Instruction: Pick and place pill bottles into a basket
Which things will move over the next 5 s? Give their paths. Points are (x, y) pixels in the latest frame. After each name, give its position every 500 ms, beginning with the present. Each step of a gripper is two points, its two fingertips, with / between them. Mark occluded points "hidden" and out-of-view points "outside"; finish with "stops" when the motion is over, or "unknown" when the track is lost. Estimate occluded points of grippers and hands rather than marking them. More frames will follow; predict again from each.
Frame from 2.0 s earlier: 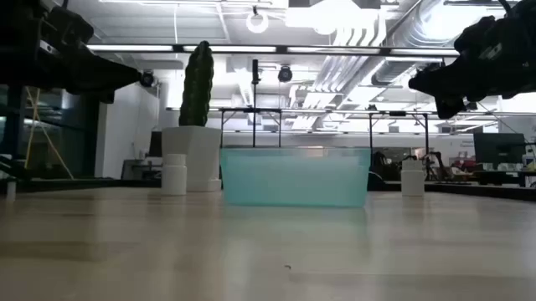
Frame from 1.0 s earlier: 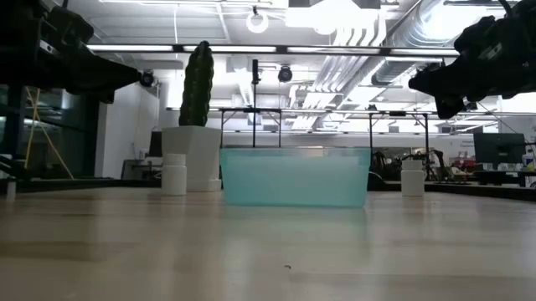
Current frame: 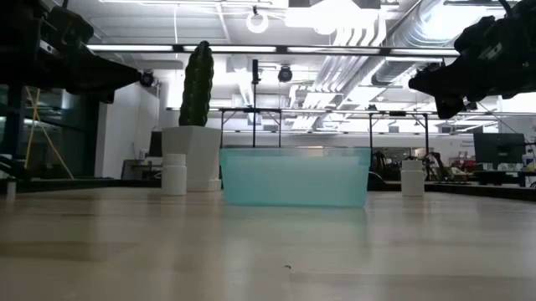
robot's right gripper: (409, 82)/(409, 82) (409, 83)/(409, 83) (409, 83)/(409, 83) (409, 83)/(409, 83) (406, 67)/(406, 67) (400, 60)/(400, 75) (388, 49)/(398, 62) (387, 62)/(402, 71) (391, 108)/(413, 112) (397, 144)/(418, 143) (395, 170)/(416, 167)

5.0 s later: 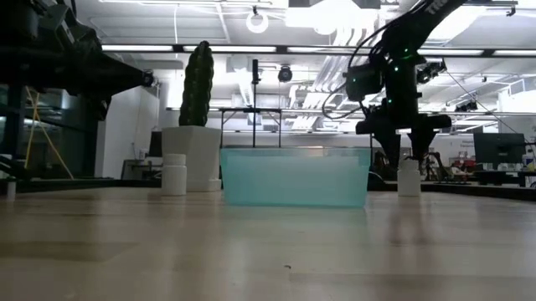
white pill bottle: (409, 178) (409, 178) (409, 178) (411, 178) (415, 176) (387, 149) hidden hidden hidden hidden hidden
robot's right gripper: (395, 170)/(416, 167) (395, 175)/(415, 172) (396, 175)/(416, 172) (400, 175)/(414, 172) (404, 175)/(418, 172) (376, 147)/(388, 148) (319, 109)/(330, 114) (316, 153)/(327, 154) (313, 165)/(328, 165) (291, 128)/(307, 131) (298, 141)/(315, 143)

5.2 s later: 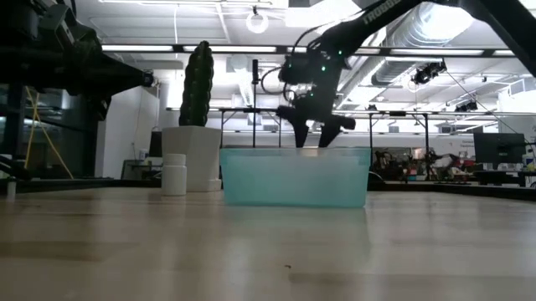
small clear bluish bottle: hidden hidden hidden hidden hidden hidden hidden hidden (301, 142) (281, 125) (280, 143)
robot's right gripper: (298, 153)/(317, 154) (303, 177)/(323, 175) (307, 178)/(325, 177) (306, 178)/(323, 178) (308, 178)/(322, 177) (309, 177)/(319, 177) (310, 178)/(317, 177) (310, 173)/(317, 173) (294, 138)/(302, 140) (275, 123)/(284, 125) (273, 140)/(282, 141)

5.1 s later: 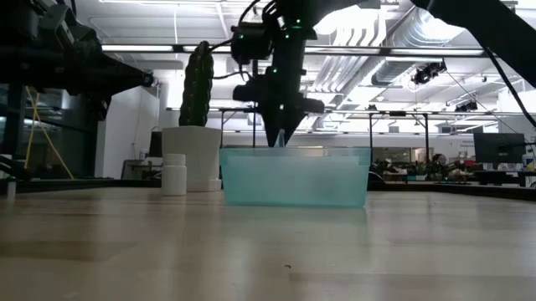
small clear bluish bottle: (280, 146) (276, 160) hidden hidden hidden hidden hidden hidden hidden hidden hidden
robot's right gripper: (272, 146)/(282, 146) (267, 157)/(276, 157) (267, 159)/(276, 158) (268, 169)/(277, 168) (265, 172)/(274, 171) (265, 174)/(276, 173) (266, 174)/(276, 173) (261, 173)/(283, 171) (260, 119)/(281, 121) (286, 52)/(304, 63) (400, 15)/(403, 54)

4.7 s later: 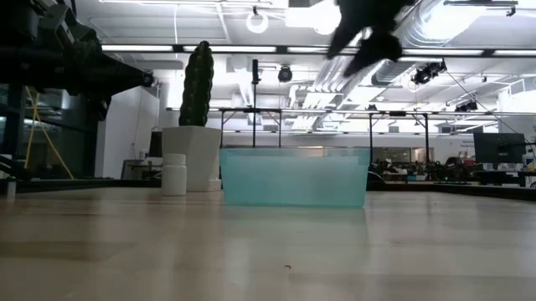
white pill bottle: hidden hidden hidden hidden hidden hidden hidden hidden (333, 73) (333, 104) (332, 136)
robot's right gripper: (327, 58)/(343, 75) outside/(459, 46) outside outside outside outside outside (456, 122)/(478, 145) (324, 63)/(337, 83) (300, 91)/(310, 100) (324, 156)/(331, 156)

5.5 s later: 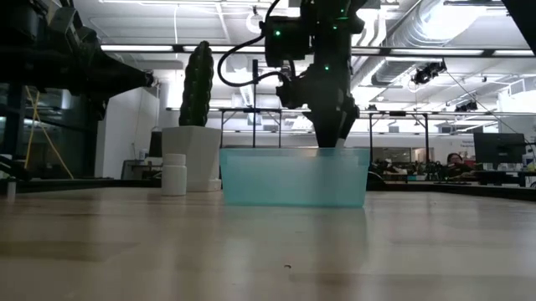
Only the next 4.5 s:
robot's left gripper: (145, 83)/(144, 74) (145, 83)/(144, 74) (145, 83)/(144, 74) (145, 83)/(144, 74) (145, 83)/(144, 75) (145, 81)/(143, 73) (158, 51)/(154, 25) (191, 82)/(195, 70) (169, 128)/(187, 120) (168, 143)/(192, 135)
robot's right gripper: (326, 160)/(332, 160) (327, 160)/(333, 160) (261, 39)/(267, 52) outside outside (436, 22)/(435, 23) (433, 30)/(432, 32) (431, 33)/(430, 35) (429, 35)/(429, 36) (427, 37)/(427, 37)

